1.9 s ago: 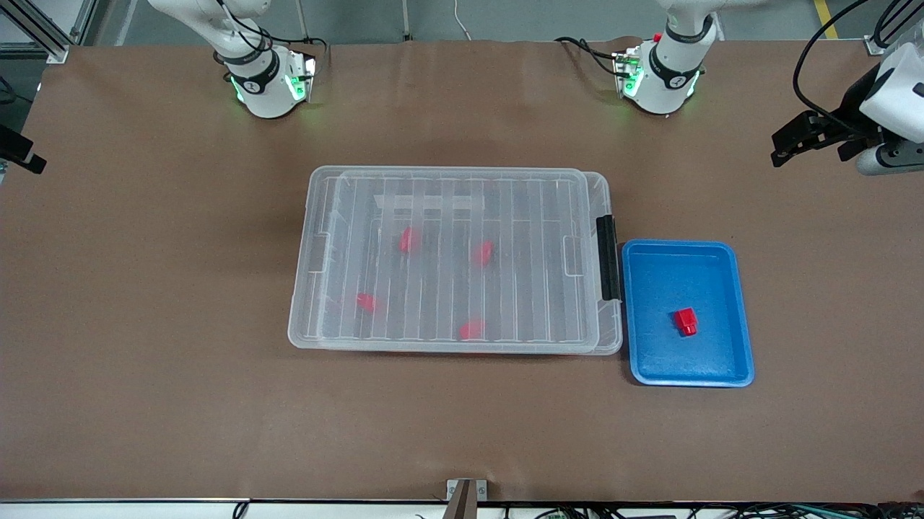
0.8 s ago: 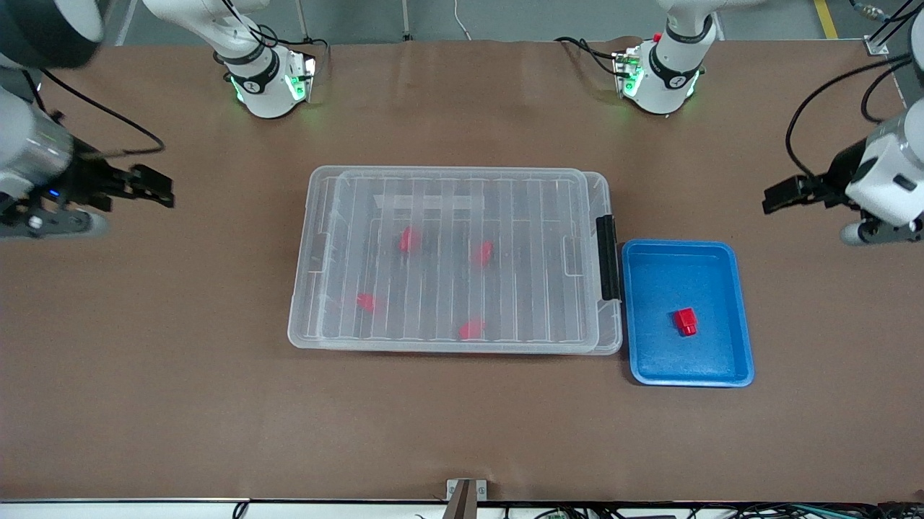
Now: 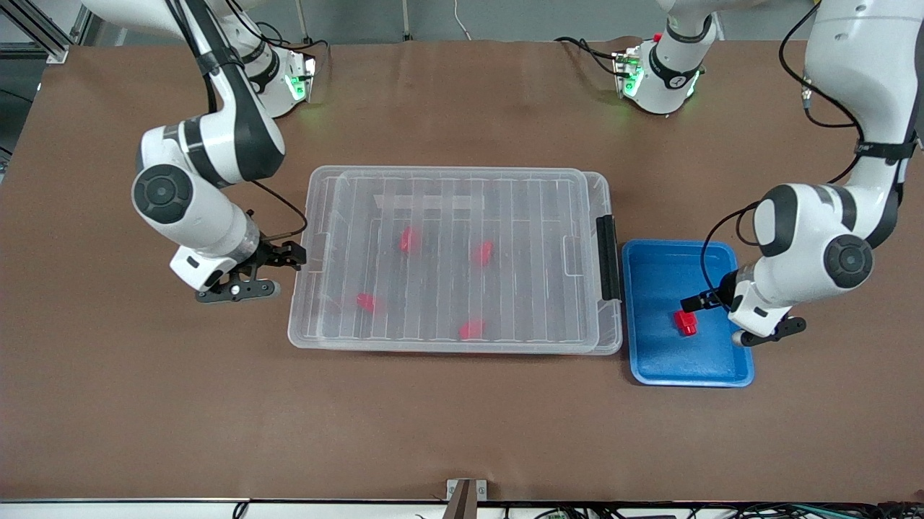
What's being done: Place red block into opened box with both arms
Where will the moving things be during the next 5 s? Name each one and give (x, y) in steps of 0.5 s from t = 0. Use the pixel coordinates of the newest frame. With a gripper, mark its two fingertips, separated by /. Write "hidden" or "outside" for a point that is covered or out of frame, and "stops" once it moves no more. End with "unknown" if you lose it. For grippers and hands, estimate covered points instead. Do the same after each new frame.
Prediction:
red block: (686, 321) (686, 321) (693, 325) (701, 329) (680, 298) (608, 268) hidden hidden hidden hidden hidden
clear plastic box lid: (446, 259) (446, 259) (431, 259) (410, 258) (377, 258) (354, 258) stops
robot's left gripper: (685, 307)/(722, 297) (673, 323)/(703, 313) (679, 322)/(692, 317) (690, 328)/(703, 323) (676, 294)/(692, 291) (589, 259)/(605, 254) (552, 259)/(566, 254) (539, 261)/(553, 258) (532, 268)/(546, 269) (527, 270)/(551, 271) (528, 278)/(562, 280)
robot's right gripper: (253, 271)/(298, 266) (271, 274)/(314, 267) (265, 276)/(309, 269) (229, 279)/(272, 270) (197, 276)/(240, 266) (167, 277)/(211, 267) (149, 270)/(197, 266) (94, 218)/(147, 229) (45, 154)/(100, 168) outside/(51, 161) (18, 186)/(68, 191)

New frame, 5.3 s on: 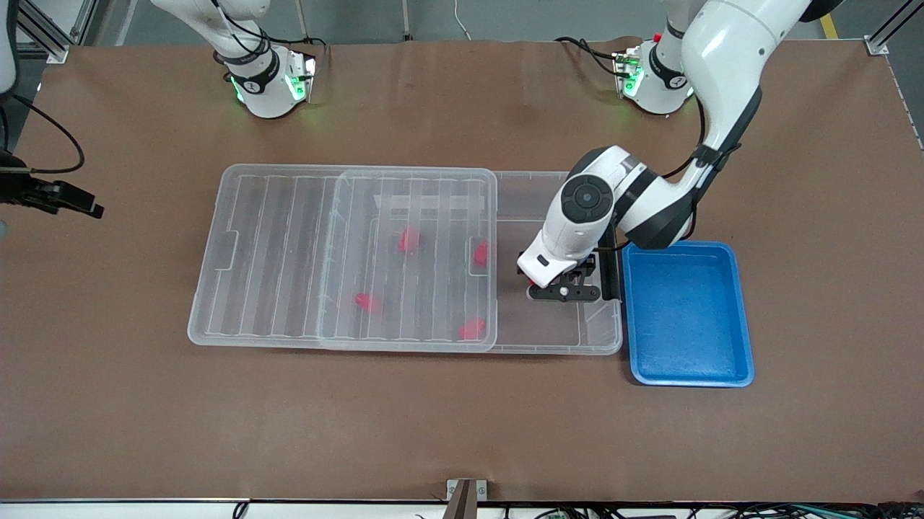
clear plastic box lid: (348, 258) (348, 258) (348, 258) (352, 258) (378, 259) (404, 259) (428, 259) (441, 259) stops
robot's left gripper: (530, 275)/(568, 276) (561, 280)/(609, 276) (645, 284)/(699, 272) (705, 232)/(765, 220) (781, 189)/(847, 183) (791, 166)/(856, 164) (791, 156)/(856, 152) (779, 153)/(842, 152) (770, 150)/(833, 151) (771, 151)/(835, 151) (783, 152)/(846, 151)
robot's right gripper: (57, 209)/(99, 213) (142, 237)/(147, 236) (184, 246)/(185, 246) (210, 247)/(210, 247) (232, 247)/(233, 247) (261, 250)/(261, 250) (287, 253)/(287, 253) (296, 255)/(296, 255) (298, 256)/(298, 256) (219, 255)/(246, 255) (105, 218)/(155, 224)

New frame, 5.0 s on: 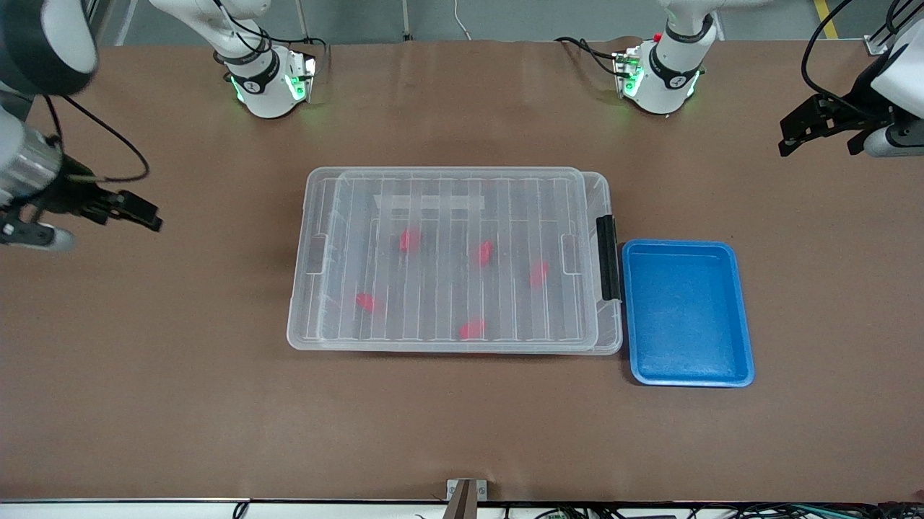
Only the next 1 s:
robot's right gripper: (108, 220)/(158, 226) (18, 161)/(72, 173) outside/(57, 169)

